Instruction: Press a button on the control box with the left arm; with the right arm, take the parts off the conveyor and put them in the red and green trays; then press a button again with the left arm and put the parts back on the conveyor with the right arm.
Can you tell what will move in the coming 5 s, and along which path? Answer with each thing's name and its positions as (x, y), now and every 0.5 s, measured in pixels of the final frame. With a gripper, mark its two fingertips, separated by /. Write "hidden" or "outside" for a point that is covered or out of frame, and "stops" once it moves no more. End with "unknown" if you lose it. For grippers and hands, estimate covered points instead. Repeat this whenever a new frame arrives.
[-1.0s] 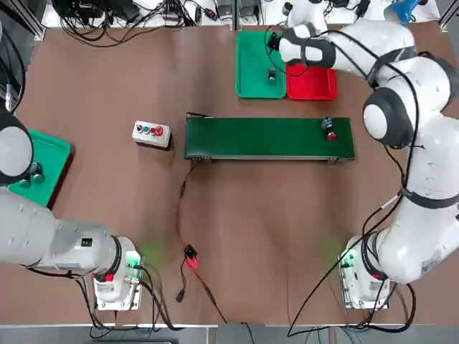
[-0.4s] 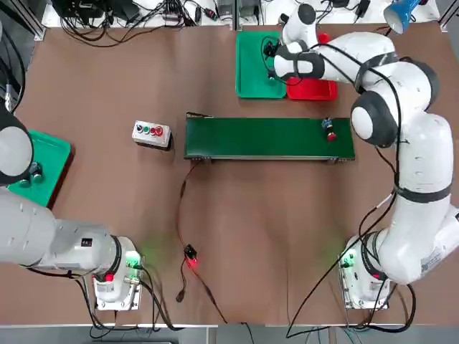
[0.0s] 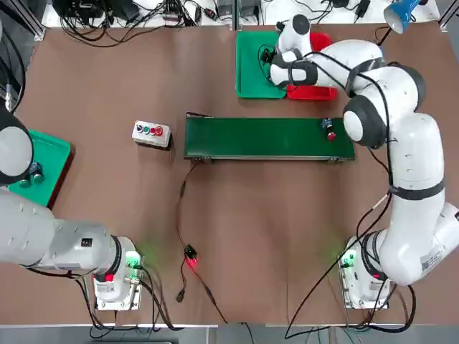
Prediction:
green push-button part: hidden hidden hidden hidden hidden hidden (268, 71) (253, 85) (240, 109) (236, 125) hidden
right gripper: (270, 69)/(284, 69) (268, 73)/(282, 73) (268, 74)/(280, 74) (268, 74)/(278, 74) (268, 74)/(277, 74) (268, 72)/(277, 72) (264, 68)/(273, 68) (250, 82)/(258, 82) (237, 106)/(246, 106) (233, 123)/(242, 123) (233, 129)/(242, 129)

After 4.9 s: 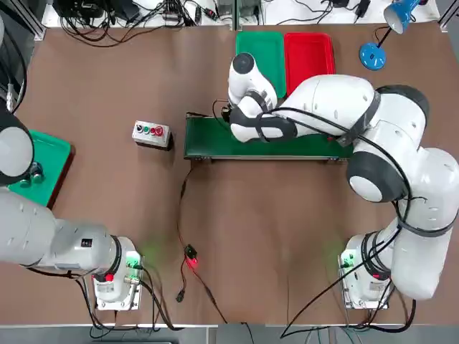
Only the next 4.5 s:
right gripper: (233, 129)/(242, 129) (232, 127)/(245, 127) (247, 91)/(261, 91) (279, 42)/(293, 42) (304, 14)/(318, 14) outside outside outside outside outside

